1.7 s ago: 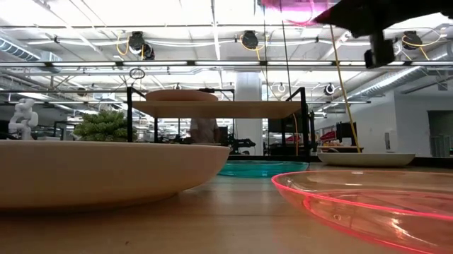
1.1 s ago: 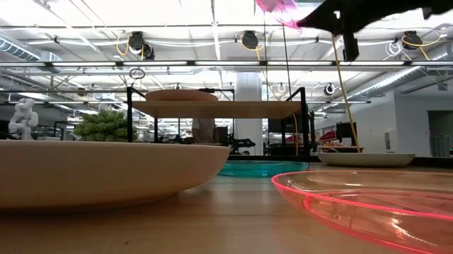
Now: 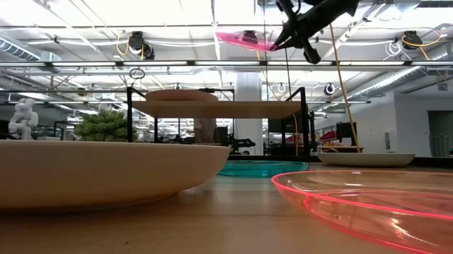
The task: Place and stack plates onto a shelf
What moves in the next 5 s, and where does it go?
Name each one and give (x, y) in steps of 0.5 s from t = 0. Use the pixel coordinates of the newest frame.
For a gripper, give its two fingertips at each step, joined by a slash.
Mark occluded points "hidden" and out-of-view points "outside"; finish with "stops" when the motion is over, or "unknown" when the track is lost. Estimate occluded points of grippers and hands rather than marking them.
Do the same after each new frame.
translucent pink plate: (246, 41) (254, 69) (258, 87) (256, 92) (256, 93) (257, 96) stops
robot's right gripper: (272, 52)/(272, 52) (280, 73)/(280, 73) (283, 90)/(283, 90) (280, 90)/(280, 90) (281, 94)/(281, 94) (281, 95)/(281, 95) (279, 97)/(279, 98) (278, 97)/(280, 99) (267, 77)/(267, 78) (263, 89)/(263, 89) (265, 96)/(265, 96)

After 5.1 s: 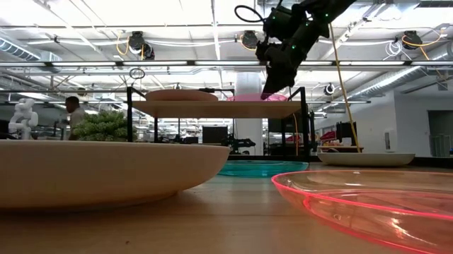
robot's left gripper: outside outside outside outside (179, 16)/(184, 8) (129, 56)/(139, 42) (66, 65)/(77, 36) (60, 113)/(81, 96) (45, 146)/(65, 134) (47, 156)/(58, 150) (52, 157)/(60, 152)
robot's right gripper: (265, 99)/(265, 99) (265, 104)/(265, 104) (264, 104)/(264, 104) (267, 81)/(267, 81) (290, 41)/(290, 41) (305, 19)/(305, 19) outside outside outside outside outside

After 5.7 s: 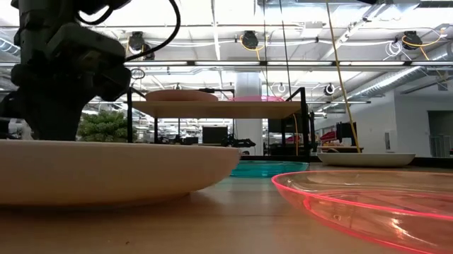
opaque beige plate: (88, 173) (140, 52) (189, 25) (210, 30) (203, 47) (194, 58) (183, 68) (178, 77) (179, 88) (180, 94) (181, 94)
robot's left gripper: (61, 160)/(62, 159) (99, 108)/(100, 107) (145, 62)/(146, 62) (168, 50)/(169, 49) (168, 48)/(169, 48) (164, 57)/(164, 56) (152, 65)/(153, 64) (146, 74)/(147, 74) (150, 87)/(151, 87) (151, 92)/(152, 91) (150, 92)/(154, 91)
robot's right gripper: outside outside outside outside outside (349, 0)/(349, 0) (323, 20)/(323, 20) (321, 21)/(321, 21) (319, 20)/(319, 20) stops

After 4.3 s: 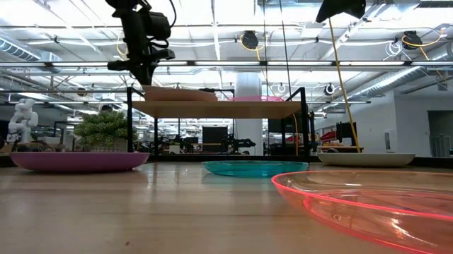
robot's left gripper: (148, 91)/(149, 91) (151, 91)/(153, 91) (149, 91)/(156, 89) (160, 67)/(166, 63) (183, 52)/(187, 48) (188, 79)/(190, 77) (184, 86)/(186, 85) (187, 84)/(189, 83) (185, 75)/(189, 74) (181, 86)/(184, 85) (181, 86)/(183, 84)
robot's right gripper: (318, 22)/(318, 22) (317, 23)/(317, 23) (317, 23)/(317, 23) (317, 23)/(317, 23) (328, 30)/(328, 30) (342, 43)/(342, 43) (337, 41)/(337, 41) (337, 41)/(337, 41) (332, 46)/(332, 46) (327, 41)/(327, 41) (327, 36)/(327, 36)

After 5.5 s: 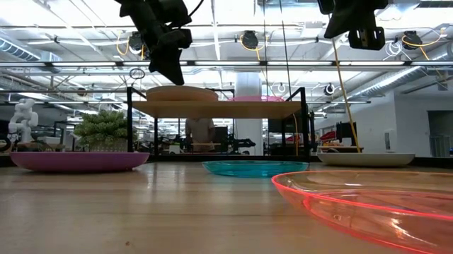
translucent teal plate: (256, 169) (256, 169) (256, 169) (256, 169) (255, 169) (253, 168) (256, 155) (262, 93) (270, 52) (281, 25) (276, 21)
robot's left gripper: (181, 86)/(183, 84) (187, 61)/(189, 58) (200, 34)/(202, 28) (202, 21)/(205, 15) (203, 23)/(206, 17) (199, 28)/(202, 22) (196, 32)/(199, 27) (194, 27)/(198, 21) (188, 13)/(193, 6) (179, 12)/(184, 5) (179, 10)/(183, 3)
robot's right gripper: (327, 36)/(327, 36) (320, 66)/(320, 67) (321, 110)/(329, 120) (309, 139)/(322, 152) (297, 156)/(310, 168) (300, 165)/(303, 167) (299, 151)/(299, 151) (298, 102)/(298, 102) (313, 63)/(313, 63) (317, 40)/(317, 40) (309, 31)/(309, 31)

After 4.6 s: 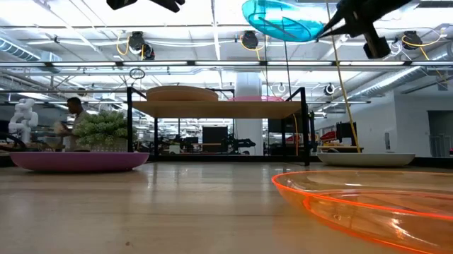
translucent teal plate: (283, 20) (274, 24) (263, 40) (254, 60) (250, 83) (254, 91) (255, 93) stops
robot's left gripper: (179, 11)/(183, 4) (180, 10)/(183, 3) (182, 18)/(186, 12) (174, 27)/(178, 22) (175, 31)/(179, 27) stops
robot's right gripper: (316, 37)/(316, 37) (306, 30)/(306, 30) (288, 45)/(288, 45) (283, 63)/(283, 63) (277, 84)/(277, 84) (281, 87)/(281, 87) (283, 89)/(283, 89) (283, 90)/(283, 90) (282, 90)/(282, 90) (282, 90)/(283, 90) (281, 83)/(286, 86)

